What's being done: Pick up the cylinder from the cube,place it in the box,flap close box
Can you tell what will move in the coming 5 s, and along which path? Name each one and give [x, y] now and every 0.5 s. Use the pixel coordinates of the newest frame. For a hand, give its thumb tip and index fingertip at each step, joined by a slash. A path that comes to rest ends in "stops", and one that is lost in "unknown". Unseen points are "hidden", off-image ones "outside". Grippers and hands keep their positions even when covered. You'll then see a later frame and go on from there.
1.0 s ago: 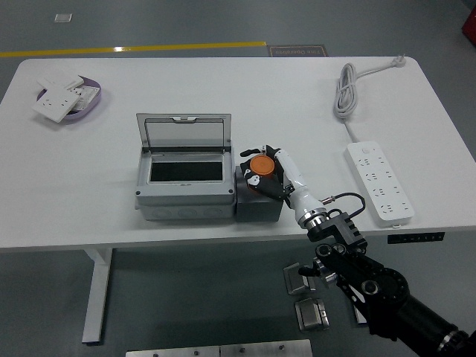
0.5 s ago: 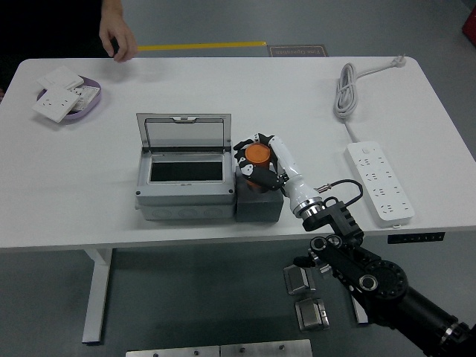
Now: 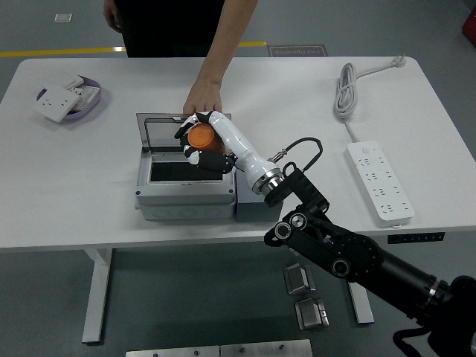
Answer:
orange cylinder: [206, 142] [190, 151] [197, 152] [193, 168] [191, 176] stops
transparent box lid: [184, 132] [184, 132] [184, 132] [184, 132] [184, 132] [184, 132] [184, 132] [184, 133] [184, 138] [184, 141] [184, 148]
white and black robot hand: [185, 149]/[176, 137] [171, 164]/[161, 155] [174, 158]/[163, 147] [173, 171]/[169, 144] [136, 169]/[133, 133] [142, 129]/[144, 94] [155, 133]/[159, 100] [174, 143]/[177, 111] [180, 145]/[181, 111] [178, 156]/[178, 122] [177, 173]/[175, 138]
human hand on the right: [184, 119]/[190, 129] [180, 127]/[187, 136] [179, 130]/[184, 139] [179, 131]/[183, 140] [178, 130]/[182, 140] [179, 128]/[180, 141] stops
human hand on the left: [119, 25]/[120, 32] [133, 36]/[127, 43] [136, 41]/[127, 47] [135, 41]/[127, 47] [136, 40]/[128, 46] stops

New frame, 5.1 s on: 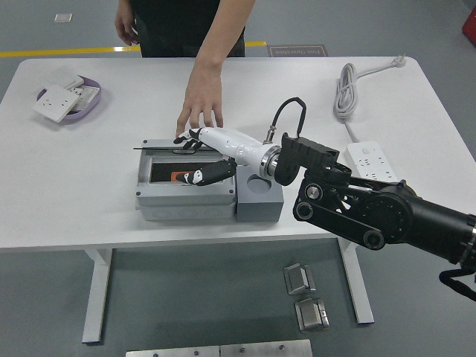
transparent box lid: [184, 150] [190, 192] stops
white and black robot hand: [176, 177]/[174, 141] [182, 175]/[180, 140] [191, 155]/[191, 121] [210, 129]/[213, 97] [244, 104]/[251, 73] [307, 73]/[320, 45] [371, 56]/[388, 35] [397, 52]/[413, 35] [420, 47]/[434, 33] [438, 46]/[451, 33] [447, 49]/[460, 36]
human hand on the right: [179, 125]/[178, 138] [179, 125]/[178, 141] [112, 146]/[142, 168] [106, 131]/[129, 150] outside outside outside outside outside outside outside
human hand on the left: [138, 38]/[131, 45] [97, 25]/[96, 32] outside [34, 19]/[25, 22] outside outside outside outside outside outside outside

